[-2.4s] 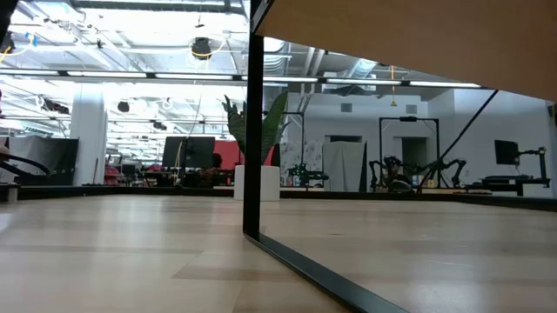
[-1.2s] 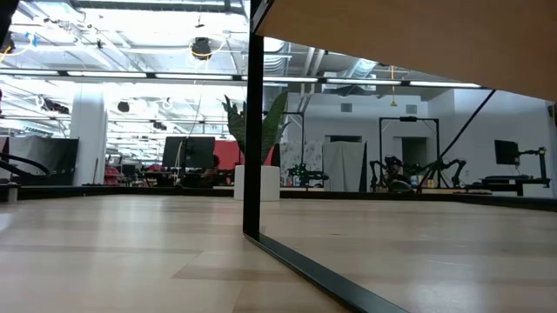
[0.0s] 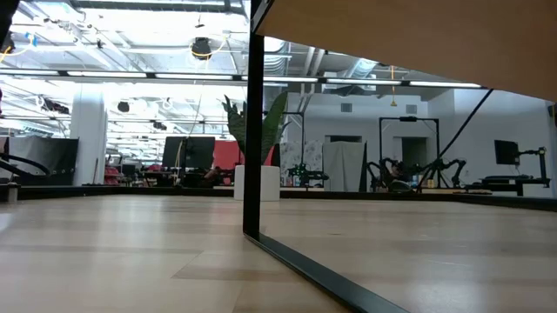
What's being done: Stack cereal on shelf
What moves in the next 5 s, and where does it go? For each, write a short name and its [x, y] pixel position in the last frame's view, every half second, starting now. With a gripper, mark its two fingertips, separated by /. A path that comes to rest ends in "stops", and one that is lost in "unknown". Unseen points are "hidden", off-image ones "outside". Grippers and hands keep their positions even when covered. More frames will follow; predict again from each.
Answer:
robot's right gripper: outside outside outside outside outside outside outside outside outside [428, 14]/[427, 17] [449, 21]/[447, 24]

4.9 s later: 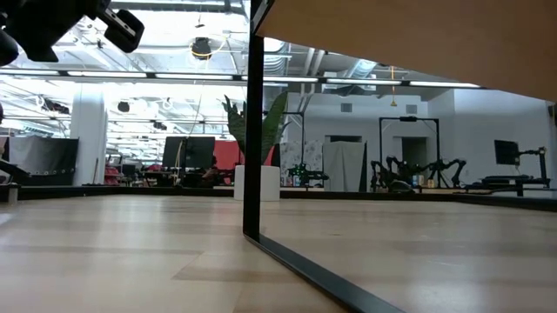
robot's left gripper: outside outside [108, 12]/[108, 12] [135, 139]/[135, 139] [149, 160]/[149, 160] [149, 160]/[149, 160] [151, 97]/[151, 97] stops
robot's right gripper: [451, 12]/[450, 16] [428, 87]/[428, 89] [423, 108]/[423, 111] [423, 111]/[423, 113] stops

